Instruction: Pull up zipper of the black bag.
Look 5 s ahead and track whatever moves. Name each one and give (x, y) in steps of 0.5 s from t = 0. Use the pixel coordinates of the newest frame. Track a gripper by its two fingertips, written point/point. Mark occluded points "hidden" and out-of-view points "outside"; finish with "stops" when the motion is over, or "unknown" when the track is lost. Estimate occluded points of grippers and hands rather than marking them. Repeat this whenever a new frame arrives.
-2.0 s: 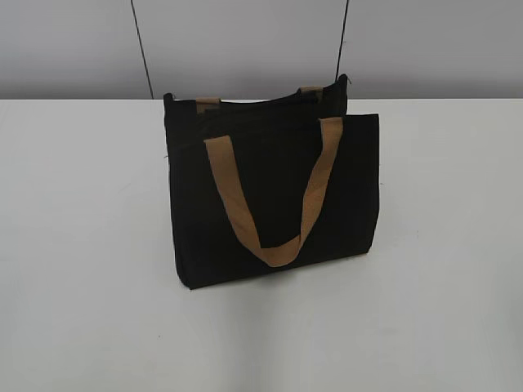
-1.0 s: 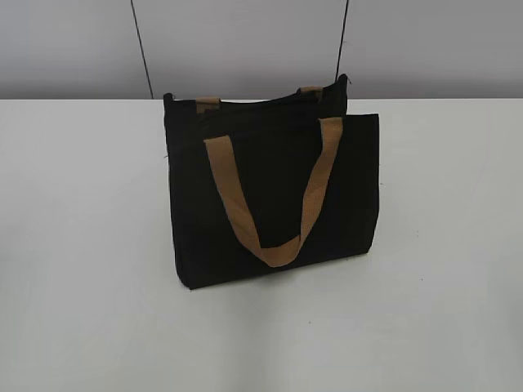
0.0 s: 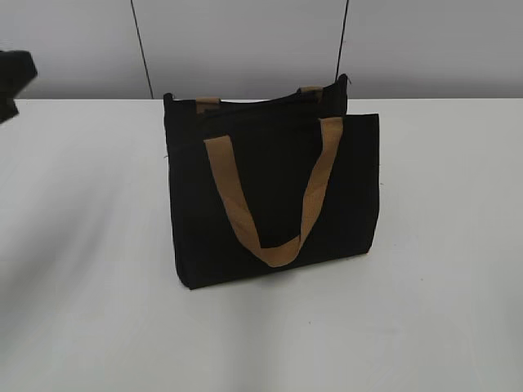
metal zipper pull with ring: hidden hidden hidden hidden hidden hidden hidden (139, 105) (167, 124) (173, 121) (174, 119)
robot's left gripper: (10, 68)/(33, 70) (74, 128)/(93, 131) (132, 188)/(147, 195) (154, 194)/(176, 209) (172, 201)/(188, 214) (178, 197)/(191, 206) (179, 198)/(179, 198) (134, 148)/(134, 148) (111, 107)/(111, 107) (115, 85)/(115, 85) (116, 87)/(116, 87)
robot's right gripper: outside outside outside outside outside outside outside outside outside outside (461, 243)/(483, 208)

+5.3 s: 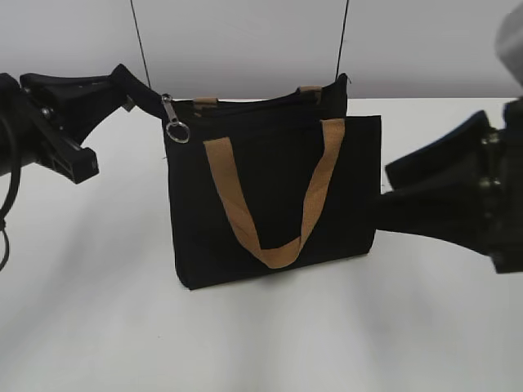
metal zipper pull with ring: (174, 119) (174, 119) (174, 119) (172, 118) (171, 118) (170, 116) (185, 107) (221, 105) (280, 99) (327, 96) (327, 101)
robot's left gripper: (116, 88)/(116, 88) (117, 88)/(117, 88) (117, 89)/(117, 89) (117, 88)/(117, 88) (117, 88)/(117, 88) (116, 101)/(116, 101) (109, 149)/(109, 149) (105, 158)/(105, 158) (103, 164)/(103, 164) (102, 165)/(102, 165) (88, 160)/(106, 164)
robot's right gripper: (371, 212)/(385, 180) (233, 171)/(247, 144) (181, 151)/(197, 132) (177, 141)/(193, 127) (181, 132)/(186, 129) (183, 128)/(183, 128) (186, 108)/(186, 108) (246, 100)/(246, 100) (304, 96)/(304, 96) (352, 98)/(352, 98) (339, 97)/(353, 98)

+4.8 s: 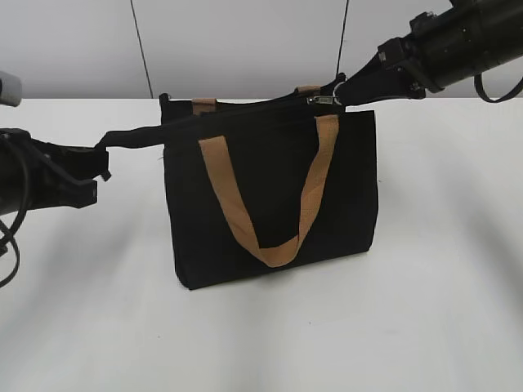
metal zipper pull with ring: (328, 97) (324, 108) stops
robot's left gripper: (98, 159)/(101, 160) (69, 173)/(100, 175) (20, 201)/(58, 200) outside outside stops
robot's right gripper: (345, 96)/(350, 97) (332, 113)/(350, 106) (355, 126)/(376, 112) (460, 178)/(484, 151) outside outside stops

